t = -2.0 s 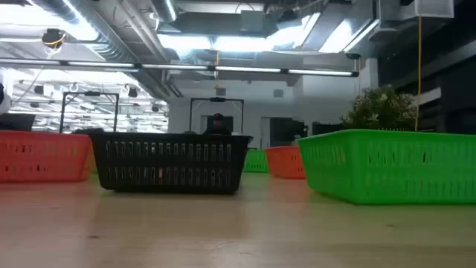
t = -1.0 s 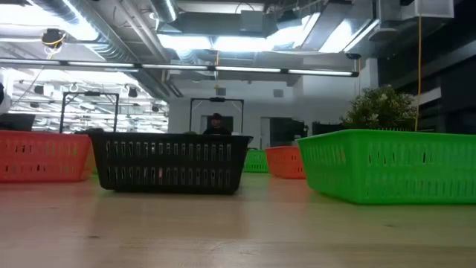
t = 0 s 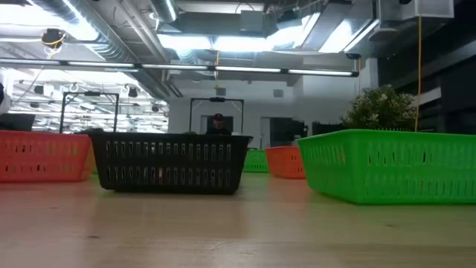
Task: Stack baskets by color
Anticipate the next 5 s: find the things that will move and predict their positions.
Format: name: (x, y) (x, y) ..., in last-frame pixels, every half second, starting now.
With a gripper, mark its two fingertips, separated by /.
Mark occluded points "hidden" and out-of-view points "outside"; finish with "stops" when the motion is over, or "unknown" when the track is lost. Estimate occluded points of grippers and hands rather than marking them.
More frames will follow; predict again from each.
robot's left gripper: outside outside outside outside outside outside outside outside (135, 56)/(135, 56) (144, 96)/(142, 97) (129, 116)/(128, 116)

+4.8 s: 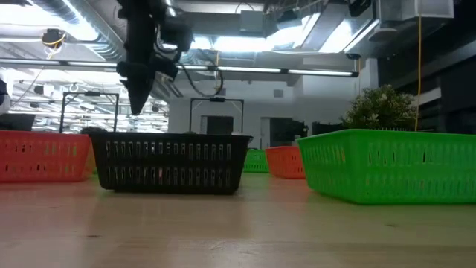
green plastic basket: (131, 159) (131, 159) (131, 159) (131, 159) (131, 159) (132, 159) (133, 159) (159, 129) (219, 83) (250, 85) (250, 99)
robot's left gripper: (137, 115)/(135, 116) (122, 113)/(121, 112) (124, 113)/(124, 113) (122, 124)/(123, 125) (119, 140)/(118, 141) (120, 150)/(118, 152) (123, 156)/(122, 156) (152, 123)/(152, 123) (222, 50)/(222, 50) (265, 91)/(265, 91) (258, 108)/(258, 108)
robot's right gripper: outside outside (325, 5)/(324, 6) (324, 5)/(323, 6) (324, 5)/(323, 6) (325, 6)/(324, 8) (337, 27)/(336, 29) (344, 37)/(343, 39) stops

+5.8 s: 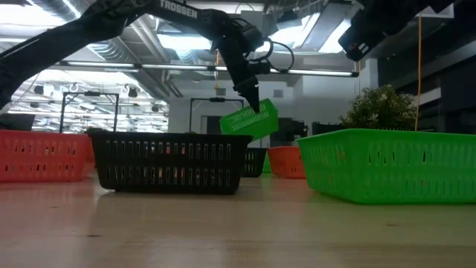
green plastic basket: (249, 122) (253, 130) (257, 137) (261, 145) (262, 155) (263, 159) stops
green plastic basket: (396, 166) (396, 166) (396, 166) (396, 166) (396, 166) (396, 166) (396, 166) (396, 166) (397, 165) (398, 145) (402, 166)
robot's left gripper: (258, 110)/(258, 111) (257, 110)/(258, 111) (267, 104)/(267, 106) (264, 129)/(264, 132) (265, 132)/(265, 134) (252, 105)/(252, 107) (203, 42)/(204, 42) (135, 21)/(136, 20) (120, 69)/(120, 69) (112, 76)/(112, 75) (114, 94)/(114, 93)
robot's right gripper: (346, 40)/(345, 41) (349, 43)/(348, 45) (349, 43)/(348, 45) (350, 44)/(349, 46) (350, 44)/(349, 46) (350, 44)/(349, 46) (348, 42)/(347, 43) (334, 61)/(333, 62) (356, 112)/(355, 114) (356, 144)/(344, 151) (362, 161)/(349, 166)

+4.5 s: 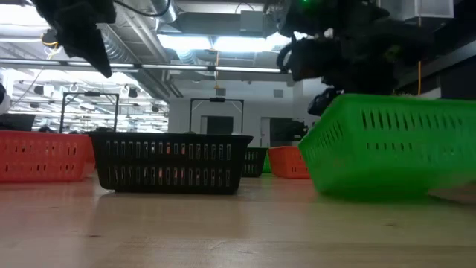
green plastic basket: (398, 145) (402, 166) (377, 144) (316, 88) (255, 32) (246, 53) (250, 92) (254, 115) (258, 128) (262, 140) (263, 142)
robot's left gripper: (112, 76)/(112, 75) (114, 94)/(114, 93) (121, 123)/(121, 122) (124, 121)/(124, 120) (123, 122)/(123, 121) (123, 122)/(123, 121) stops
robot's right gripper: (356, 144)/(344, 151) (362, 161)/(349, 166) (358, 182)/(354, 182) (331, 106)/(330, 106) (253, 24)/(253, 24) (244, 50)/(244, 50) (243, 106)/(243, 106) (259, 120)/(259, 120) (262, 128)/(262, 128) (262, 128)/(262, 128) (255, 122)/(255, 122)

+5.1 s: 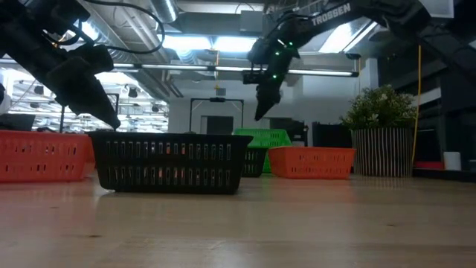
green plastic basket: (263, 142) (263, 144) (263, 156) stops
orange plastic basket: (311, 162) (311, 162) (311, 162) (311, 162) (311, 162) (311, 162) (311, 162) (311, 162) (316, 155) (291, 114) (228, 40)
robot's right gripper: (255, 121)/(255, 119) (253, 136)/(254, 134) (259, 109)/(259, 108) (288, 111)/(288, 112) (321, 128)/(320, 129) (340, 109)/(338, 110) (335, 146)/(329, 143) (320, 172)/(313, 165) (321, 174)/(319, 172) (308, 126)/(308, 126) (219, 30)/(219, 30)

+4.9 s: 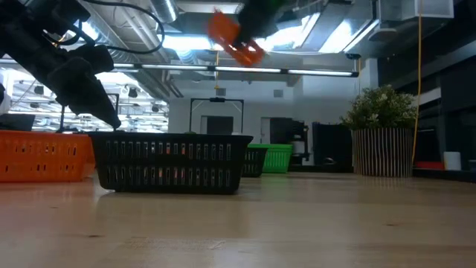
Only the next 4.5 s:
orange plastic basket: (235, 39) (200, 45) (193, 114) (192, 130) (192, 147) (191, 153) stops
robot's left gripper: (121, 124)/(121, 123) (121, 124)/(121, 123) (121, 124)/(121, 123) (121, 124)/(121, 123) (121, 124)/(121, 123) (121, 124)/(121, 123) (121, 124)/(121, 123) (123, 123)/(123, 121) (77, 106)/(76, 104) (59, 128)/(56, 126)
robot's right gripper: (233, 49)/(233, 49) (195, 49)/(195, 49) (187, 114)/(187, 114) (192, 126)/(192, 126) (191, 126)/(193, 126) (193, 106)/(196, 107) (266, 74)/(267, 79) (317, 67)/(314, 73) (332, 104)/(328, 109) (355, 103)/(349, 109)

